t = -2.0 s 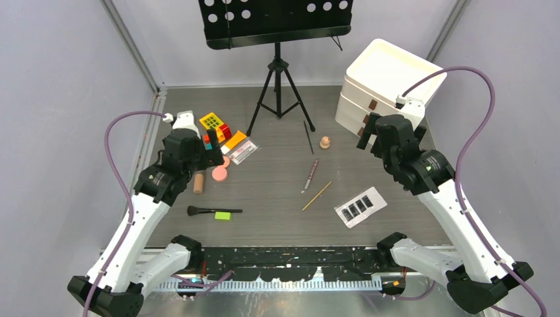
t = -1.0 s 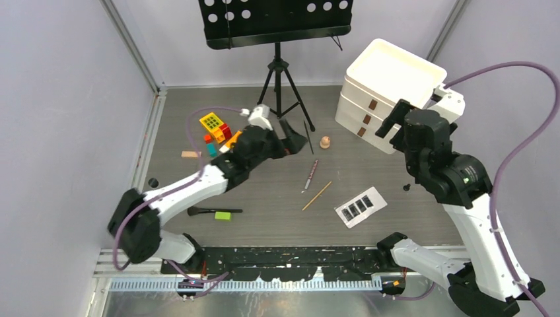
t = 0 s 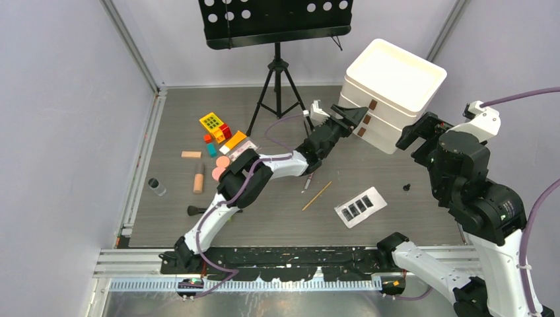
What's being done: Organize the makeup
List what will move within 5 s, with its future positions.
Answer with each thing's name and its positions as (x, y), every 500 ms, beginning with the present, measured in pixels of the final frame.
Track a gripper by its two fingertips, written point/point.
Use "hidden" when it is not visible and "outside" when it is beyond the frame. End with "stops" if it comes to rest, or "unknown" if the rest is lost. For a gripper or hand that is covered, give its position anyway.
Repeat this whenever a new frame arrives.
white drawer with brown handle: (390, 92) (390, 92) (390, 92) (390, 92) (390, 92) (390, 92) (390, 92) (389, 93) (387, 96) (384, 98) (381, 102)
robot's left gripper: (359, 117)/(366, 108) (364, 116)/(369, 109) (369, 112)/(373, 106) (371, 112)/(374, 107) (371, 112)/(374, 107) (371, 108)/(373, 104) (372, 107)/(372, 107) (369, 109)/(369, 108) (365, 112)/(365, 111) (361, 114)/(361, 114) (357, 117)/(357, 117)
robot's right gripper: (406, 127)/(436, 142) (407, 129)/(438, 144) (408, 131)/(439, 145) (409, 132)/(439, 146) (409, 132)/(439, 146) (407, 133)/(437, 147) (406, 134)/(436, 148) (404, 135)/(434, 149) stops

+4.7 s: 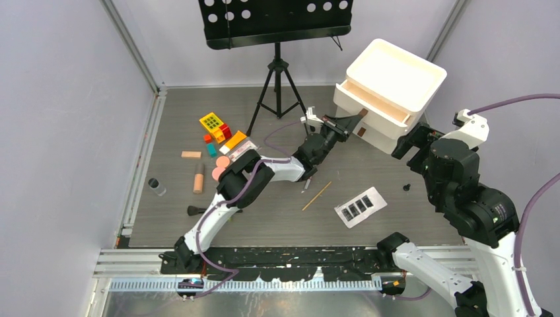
white drawer with brown handle: (382, 100) (379, 103) (376, 106) (372, 109) (370, 111) stops
robot's left gripper: (359, 115)/(359, 114) (355, 119)/(355, 119) (351, 122)/(351, 122) (348, 125)/(348, 125) (345, 128)/(345, 128) (342, 129)/(342, 129) (343, 130)/(344, 128) (334, 139)/(338, 134) (307, 152)/(316, 147) (262, 153)/(287, 151) (248, 173)/(274, 178)
robot's right gripper: (401, 137)/(431, 150) (400, 138)/(430, 151) (399, 138)/(429, 151) (398, 139)/(428, 151) (397, 139)/(426, 151) (396, 138)/(425, 151) (395, 139)/(424, 152) (394, 139)/(423, 152) (396, 139)/(426, 152) (394, 138)/(424, 150) (389, 142)/(419, 152)

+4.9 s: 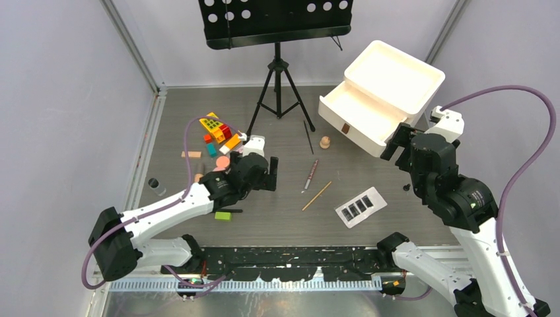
robot's left gripper: (248, 172)/(274, 176) (247, 177)/(272, 183) (230, 177)/(255, 179) (267, 174)/(288, 182) (297, 177)/(315, 187) (302, 195)/(317, 207) (316, 197)/(329, 209) (334, 201)/(345, 210) (333, 201)/(343, 210) (337, 207)/(342, 213) (340, 211)/(340, 211)
robot's right gripper: (390, 141)/(420, 151) (379, 156)/(408, 163) (363, 157)/(387, 162) (361, 159)/(385, 165) (375, 162)/(399, 168) (378, 163)/(403, 169) (382, 161)/(407, 167) (385, 163)/(408, 169) stops

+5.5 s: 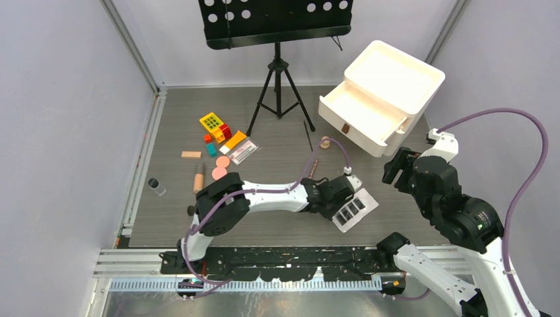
robot's left gripper: (331, 212)/(331, 212) (310, 208)/(311, 208) (288, 209)/(289, 210) (286, 207)/(297, 216) (283, 197)/(304, 212) (275, 183)/(300, 198) (274, 176)/(299, 189) (277, 179)/(300, 193) (282, 178)/(305, 192) (299, 180)/(321, 194) (318, 209)/(335, 229)
robot's right gripper: (386, 164)/(410, 170) (383, 166)/(406, 171) (372, 168)/(395, 173) (365, 171)/(387, 177) (374, 164)/(398, 172) (377, 149)/(405, 160) (371, 146)/(399, 156) (368, 144)/(396, 153) (369, 144)/(397, 154) (374, 148)/(403, 158) (376, 155)/(404, 165)

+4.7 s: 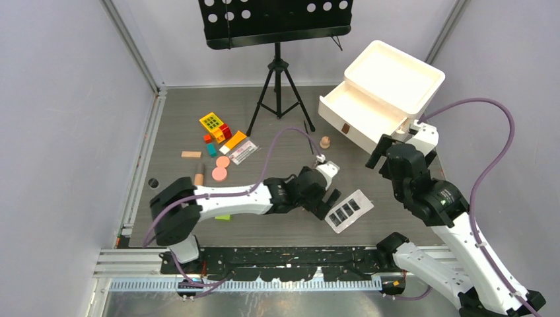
white palette with dark rectangles: (347, 211) (347, 211) (347, 211) (348, 211) (350, 211) (352, 211) (352, 211) (341, 214) (327, 219) (322, 219) (311, 219)
robot's left gripper: (309, 192)/(329, 209) (319, 212)/(336, 233) (329, 202)/(347, 223) (334, 199)/(351, 221) (338, 196)/(354, 217) (342, 195)/(358, 215) (340, 198)/(356, 217) (322, 207)/(339, 224) (309, 212)/(327, 229) (307, 212)/(326, 229) (286, 215)/(307, 227)
robot's right gripper: (375, 152)/(404, 162) (377, 156)/(405, 166) (374, 157)/(402, 167) (372, 158)/(399, 167) (372, 158)/(400, 167) (371, 159)/(399, 168) (371, 159)/(399, 168) (370, 160)/(397, 169) (369, 160)/(396, 168) (366, 163)/(390, 168) (339, 166)/(361, 168)

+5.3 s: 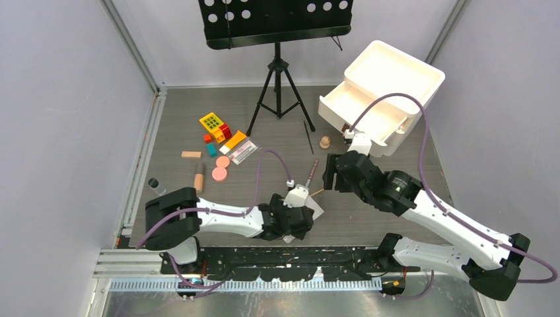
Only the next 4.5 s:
white palette with dark rectangles: (299, 219) (282, 220) (280, 222) (284, 224) (290, 223) (294, 223) (298, 221) (312, 197) (332, 158) (353, 120)
robot's left gripper: (276, 217)/(299, 227) (257, 220)/(281, 227) (259, 222)/(281, 231) (265, 225)/(289, 236) (276, 226)/(299, 238) (283, 225)/(306, 237) (285, 225)/(307, 238) (278, 218)/(301, 232) (273, 196)/(297, 211) (268, 197)/(293, 211)
robot's right gripper: (325, 176)/(346, 175) (318, 189)/(337, 192) (308, 198)/(325, 203) (297, 212)/(315, 217) (288, 210)/(304, 217) (294, 210)/(306, 217) (306, 216)/(306, 216) (311, 203)/(311, 203) (315, 170)/(315, 170) (361, 116)/(361, 116)

